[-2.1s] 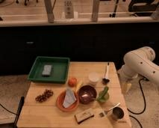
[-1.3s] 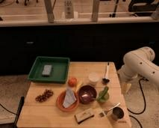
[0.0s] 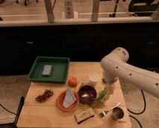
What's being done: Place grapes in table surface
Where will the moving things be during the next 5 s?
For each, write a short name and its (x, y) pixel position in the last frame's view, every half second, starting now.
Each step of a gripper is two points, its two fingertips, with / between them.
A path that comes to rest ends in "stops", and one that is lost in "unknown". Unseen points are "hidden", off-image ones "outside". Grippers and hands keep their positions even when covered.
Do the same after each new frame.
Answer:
robot's right gripper: (110, 93)/(104, 75) (105, 93)/(99, 75) (100, 91)/(93, 74) (95, 89)/(89, 73) (90, 87)/(83, 71) (86, 85)/(79, 69) (81, 84)/(74, 69) (76, 84)/(69, 69) (73, 84)/(65, 70) (68, 86)/(60, 71) (64, 87)/(55, 73)

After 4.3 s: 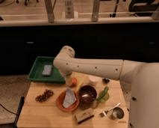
robot's right gripper: (69, 85)/(61, 70) (65, 86)/(56, 72) (62, 87)/(53, 74) (60, 88)/(49, 76) (58, 90)/(47, 78) (57, 91)/(45, 80) (56, 92)/(44, 82) (56, 93)/(44, 83) (56, 94)/(44, 84) (57, 95)/(45, 85) (57, 96)/(45, 86)

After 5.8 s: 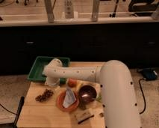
robot's right gripper: (57, 96)/(46, 86) (57, 96)/(46, 86) (57, 96)/(46, 86) (58, 96)/(46, 86) (58, 96)/(46, 86) (58, 96)/(46, 86) (58, 96)/(46, 86) (58, 96)/(46, 86) (55, 97)/(42, 88) (52, 98)/(42, 91) (48, 96)/(45, 95)

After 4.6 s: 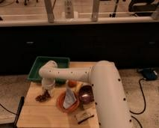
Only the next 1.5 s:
robot's right gripper: (51, 97)/(43, 92) (47, 96)/(46, 95) (46, 95)/(45, 94) (44, 91)/(43, 91)

